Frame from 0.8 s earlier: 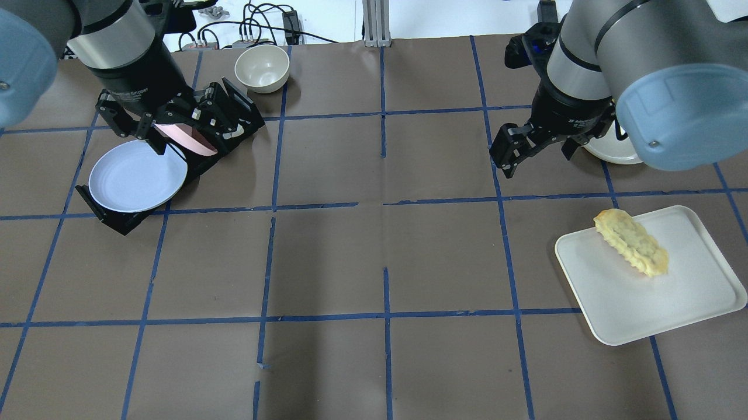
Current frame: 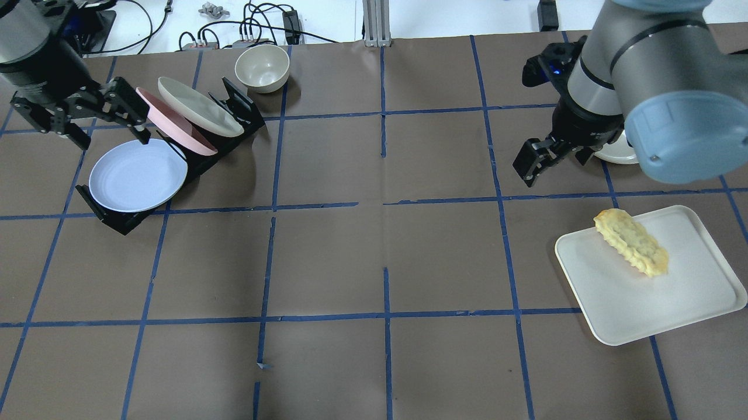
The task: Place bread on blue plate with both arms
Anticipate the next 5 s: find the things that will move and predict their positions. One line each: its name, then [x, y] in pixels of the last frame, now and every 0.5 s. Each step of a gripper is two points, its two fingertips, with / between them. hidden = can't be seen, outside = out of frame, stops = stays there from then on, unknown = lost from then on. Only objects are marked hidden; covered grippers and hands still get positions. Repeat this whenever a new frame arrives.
blue plate: [138, 175] [138, 175] [138, 175] [138, 175] [137, 175] [128, 173] [120, 179] [112, 187] [136, 197] [258, 195] [341, 182]
yellow bread: [631, 241] [631, 241] [631, 241] [631, 241] [631, 242] [632, 242] [612, 226] [584, 204] [561, 189] [554, 191] [543, 189]
robot's left gripper: [92, 145]/[148, 140] [39, 147]/[81, 145] [58, 160]/[89, 157] [96, 174]/[119, 168] [110, 175]/[117, 173] [100, 167]/[104, 166] [76, 164]/[79, 164] [47, 164]/[51, 163] [91, 188]/[95, 187] [224, 188]/[228, 187] [312, 177]/[316, 176]
robot's right gripper: [528, 180]/[578, 161] [585, 203]/[627, 180] [606, 233]/[642, 208] [614, 237]/[648, 214] [607, 252]/[639, 232] [619, 249]/[633, 241] [622, 230]/[628, 227] [589, 194]/[595, 191] [550, 190]/[557, 188] [543, 192]/[550, 191] [540, 193]/[548, 192]

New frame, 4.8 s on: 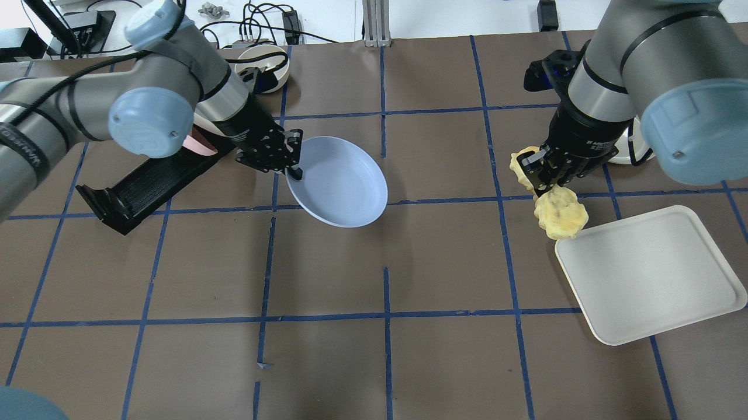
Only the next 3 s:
blue plate: [337, 181] [352, 186] [367, 192] [383, 197] stops
yellow bread: [549, 192] [530, 183] [510, 173] [491, 163] [406, 155] [374, 165] [370, 174]
robot's left gripper: [294, 177]/[298, 176] [336, 182]/[339, 181] [332, 181]/[349, 176] [273, 167]/[315, 161] [213, 149]/[265, 149] [186, 143]/[241, 144] [180, 145]/[236, 146]
robot's right gripper: [540, 194]/[547, 192] [540, 191]/[547, 190] [533, 187]/[540, 186] [490, 163]/[496, 161] [396, 149]/[401, 147] [368, 164]/[387, 158] [370, 174]/[410, 163]

